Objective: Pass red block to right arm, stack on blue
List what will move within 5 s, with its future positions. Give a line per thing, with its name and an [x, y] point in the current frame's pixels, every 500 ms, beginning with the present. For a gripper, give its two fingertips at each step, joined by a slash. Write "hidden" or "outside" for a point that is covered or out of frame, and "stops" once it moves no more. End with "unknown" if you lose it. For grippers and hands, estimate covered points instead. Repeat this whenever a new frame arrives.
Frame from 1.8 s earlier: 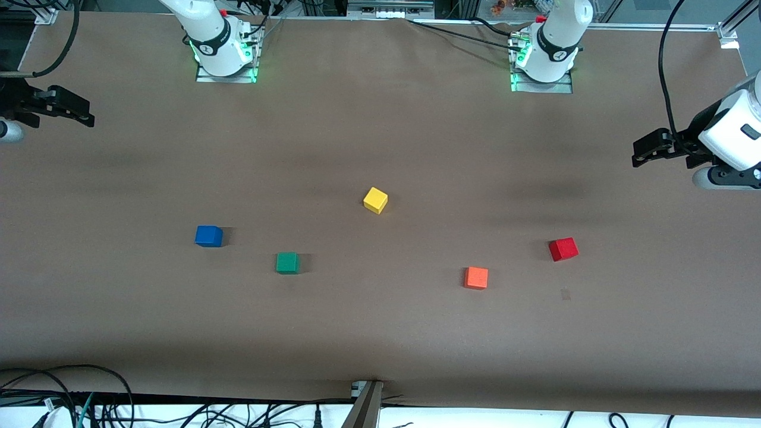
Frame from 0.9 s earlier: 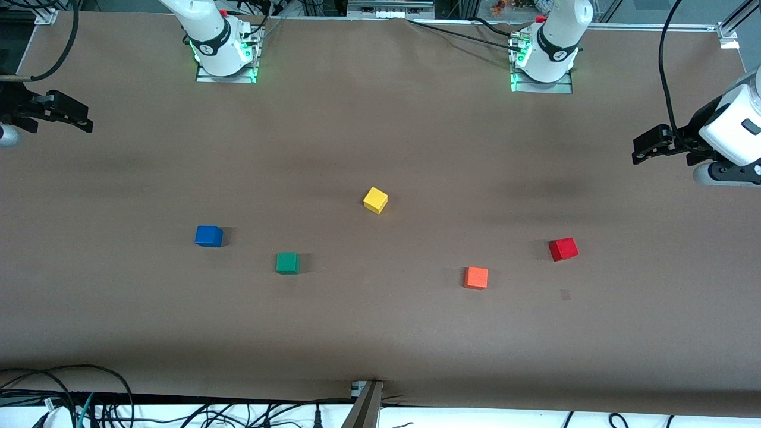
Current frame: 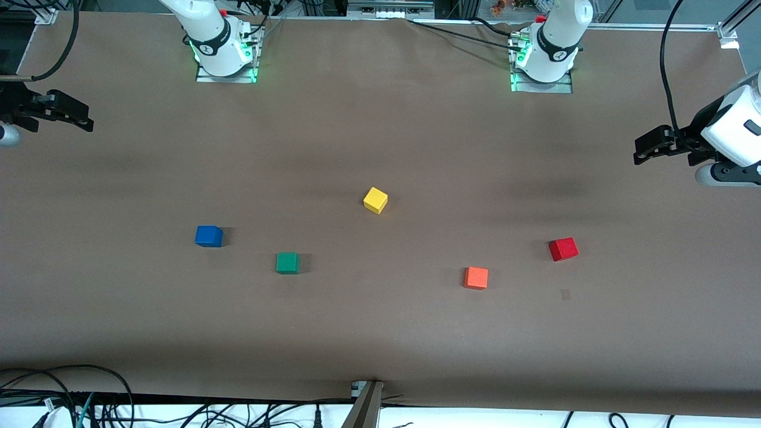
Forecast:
robot's left gripper: [637, 159]/[687, 160] [637, 159]/[687, 161] [641, 169]/[691, 170] [650, 170]/[700, 170] [715, 172]/outside [757, 184]/outside [716, 212]/[737, 246] [656, 223]/[664, 255] [604, 224]/[605, 256] [576, 228]/[576, 259] [564, 233]/[565, 264]

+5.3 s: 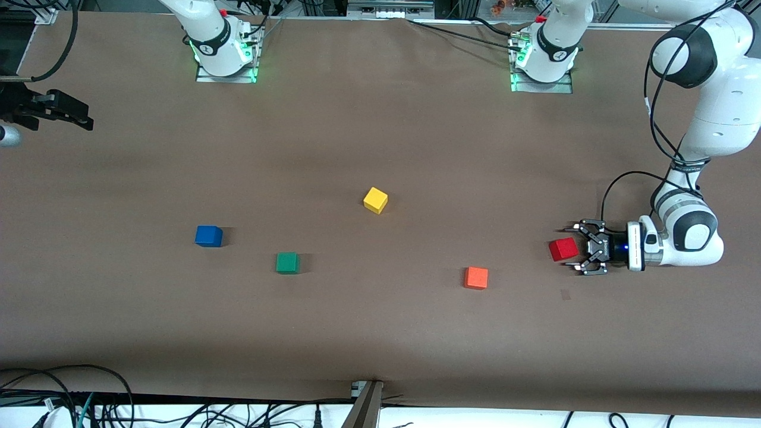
red block: [564, 248] [563, 248] [552, 248] [501, 246] [413, 234] [344, 207] [293, 186] stops
robot's left gripper: [562, 233]/[563, 264] [553, 238]/[553, 259] [547, 243]/[547, 262] [493, 236]/[488, 257] [397, 217]/[392, 241] [315, 188]/[311, 215] [279, 164]/[277, 195] stops
robot's right gripper: [39, 125]/[89, 126] [40, 125]/[89, 125] [39, 124]/[89, 124] [51, 126]/[98, 125] [145, 139]/[174, 131] [210, 147]/[216, 137] [230, 170]/[219, 167] [266, 165]/[259, 163] [274, 172]/[265, 183] [306, 174]/[305, 181] [306, 176]/[305, 181]

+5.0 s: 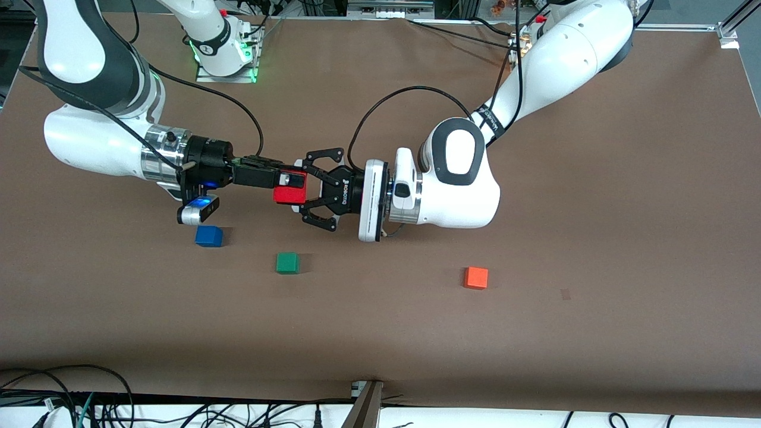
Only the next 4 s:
red block: [290, 187] [284, 189] [277, 192] [262, 195] [221, 211] [197, 232] stops
robot's left gripper: [279, 166]/[277, 196] [307, 177]/[305, 228] [426, 214]/[417, 259] [559, 224]/[552, 264] [630, 222]/[641, 261] [676, 211]/[704, 252] [634, 154]/[676, 193] [636, 134]/[689, 160] [635, 141]/[688, 149]
robot's right gripper: [306, 176]/[305, 181] [300, 179]/[300, 184] [286, 185]/[296, 187] [259, 190]/[278, 190] [206, 207]/[227, 208] [186, 232]/[206, 231] [189, 235]/[208, 234] [190, 232]/[211, 231] [160, 220]/[195, 218]

